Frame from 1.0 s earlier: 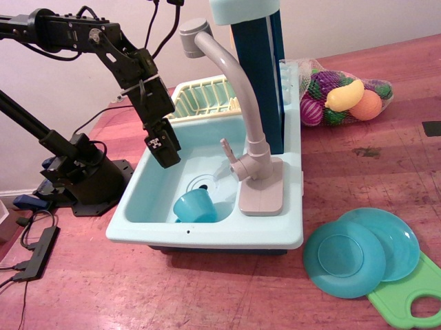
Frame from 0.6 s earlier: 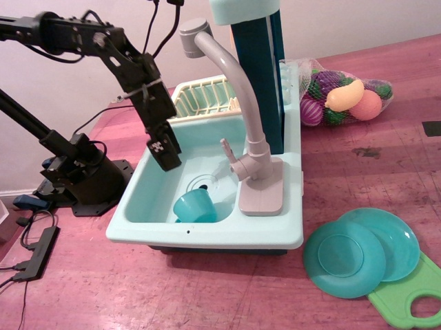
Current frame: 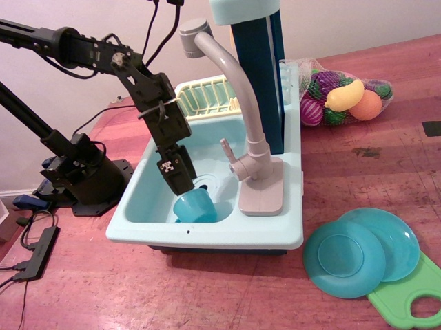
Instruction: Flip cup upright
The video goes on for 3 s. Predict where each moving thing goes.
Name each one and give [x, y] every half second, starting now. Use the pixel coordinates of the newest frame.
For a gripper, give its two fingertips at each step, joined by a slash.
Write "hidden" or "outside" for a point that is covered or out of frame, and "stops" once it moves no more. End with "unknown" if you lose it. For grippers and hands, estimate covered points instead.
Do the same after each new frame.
teal plastic cup: [195, 208] [196, 209] [196, 209] [199, 210] [207, 210] [204, 196] [206, 188]
black robot gripper: [186, 191]/[191, 176] [192, 209]/[198, 189] [189, 210]/[197, 190] [193, 206]/[200, 193] [205, 207]/[210, 198] [198, 197]/[204, 189] [198, 193]/[205, 185]

